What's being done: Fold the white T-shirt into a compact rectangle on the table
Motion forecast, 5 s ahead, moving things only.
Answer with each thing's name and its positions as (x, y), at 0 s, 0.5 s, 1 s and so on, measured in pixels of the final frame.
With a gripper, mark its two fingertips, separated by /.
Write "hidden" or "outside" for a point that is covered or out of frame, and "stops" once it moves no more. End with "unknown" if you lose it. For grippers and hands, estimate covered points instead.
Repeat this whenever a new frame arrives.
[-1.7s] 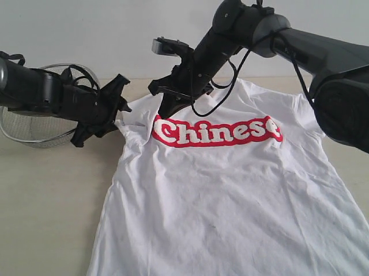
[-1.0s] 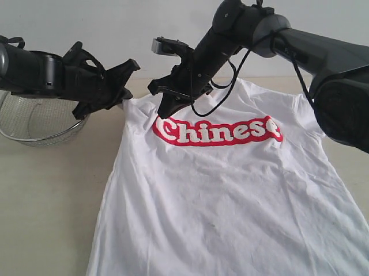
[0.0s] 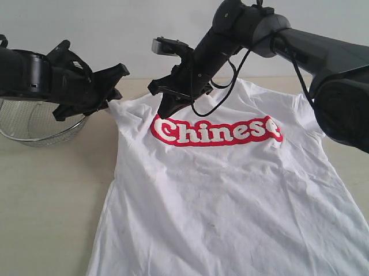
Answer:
white T-shirt with red lettering: (224, 188) (224, 188) (224, 189) (224, 189) (224, 189) (223, 189) (218, 190) (213, 190) stops
robot's left gripper: (107, 103)/(120, 94) (108, 56)/(114, 53) (127, 136)/(129, 136) (131, 199)/(133, 199) (131, 216)/(133, 215) (133, 218)/(135, 217) (102, 229)/(104, 229) (92, 222)/(94, 222) (104, 162)/(106, 162) (55, 124)/(57, 124) (9, 81)/(12, 81)
robot's right gripper: (159, 114)/(159, 114) (160, 114)/(160, 114) (180, 69)/(180, 69) (158, 49)/(158, 49) (160, 62)/(160, 62) (190, 94)/(190, 94) (188, 91)/(188, 91) (188, 98)/(188, 98) (167, 99)/(167, 99) (213, 82)/(213, 82) (247, 115)/(247, 115)

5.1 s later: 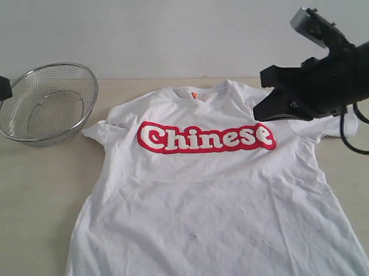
robot's left gripper: (6, 88)/(9, 87) (7, 160)/(9, 159) (9, 164)/(12, 164) (14, 162)/(16, 162) (14, 155)/(16, 155) (13, 151)/(16, 151) (13, 150)/(15, 149) (13, 143)/(15, 143) (12, 138)/(14, 138) stops
robot's right gripper: (254, 114)/(254, 114) (272, 157)/(272, 157) (296, 139)/(296, 139) (335, 97)/(354, 114) (324, 134)/(341, 151) (326, 128)/(340, 146) (352, 125)/(368, 143) (340, 122)/(356, 138) (338, 133)/(339, 133) (340, 108)/(340, 108) (305, 96)/(305, 96)

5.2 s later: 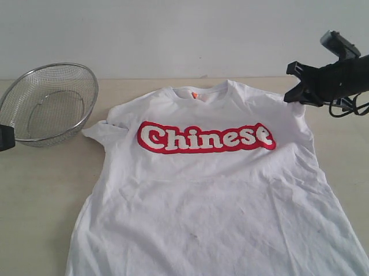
robot's left gripper: (12, 138)/(14, 138) (12, 138)/(14, 138) (12, 140)/(15, 139) (12, 140)/(15, 139) (14, 149)/(16, 149) (63, 137)/(65, 137) (155, 93)/(157, 92) (187, 81)/(189, 79) (189, 85)/(199, 69) (181, 97)/(192, 85) (176, 102)/(189, 91)
robot's right gripper: (286, 99)/(286, 99) (257, 112)/(257, 112) (249, 136)/(252, 137) (241, 111)/(264, 117) (275, 84)/(299, 93) (274, 87)/(298, 96) (275, 88)/(291, 94) (282, 88)/(295, 94) (290, 91)/(303, 96) (285, 97)/(300, 103) (287, 117)/(302, 122)

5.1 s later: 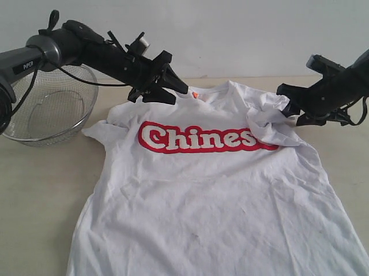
robot's right gripper: (282, 115)/(297, 123) (283, 113)/(289, 117) (282, 99)/(282, 99) (261, 89)/(261, 89) (253, 81)/(253, 81) (242, 85)/(263, 94) (243, 54)/(260, 62) (279, 78)/(290, 83) (276, 97)/(287, 101) (271, 100)/(281, 106) (277, 99)/(278, 99)

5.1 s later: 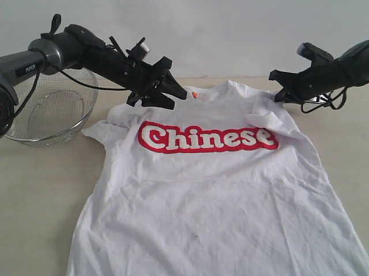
robot's left gripper: (175, 107)/(188, 97) (175, 107)/(188, 97) (175, 107)/(188, 97) (167, 87)/(171, 84) (157, 81)/(161, 77) (157, 112)/(160, 108) (157, 109)/(161, 106) (157, 109)/(161, 106) (154, 109)/(158, 106) stops
robot's right gripper: (278, 98)/(279, 98) (282, 95)/(282, 95) (276, 73)/(295, 81) (272, 76)/(284, 83) (277, 78)/(290, 86) (270, 99)/(287, 97) (265, 116)/(280, 113) (261, 123)/(270, 122) (252, 131)/(253, 131) (241, 112)/(257, 117) (228, 95)/(245, 96)

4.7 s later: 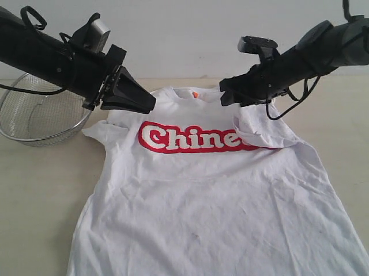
robot's right gripper: (222, 102)/(240, 103) (232, 92)/(250, 93) (258, 78)/(278, 80) (257, 90)/(277, 92) (256, 96)/(276, 99) (264, 97)/(269, 98) (284, 95)/(284, 95) (287, 95)/(296, 96) (269, 74)/(288, 70) (237, 91)/(255, 80) (243, 108)/(260, 97)

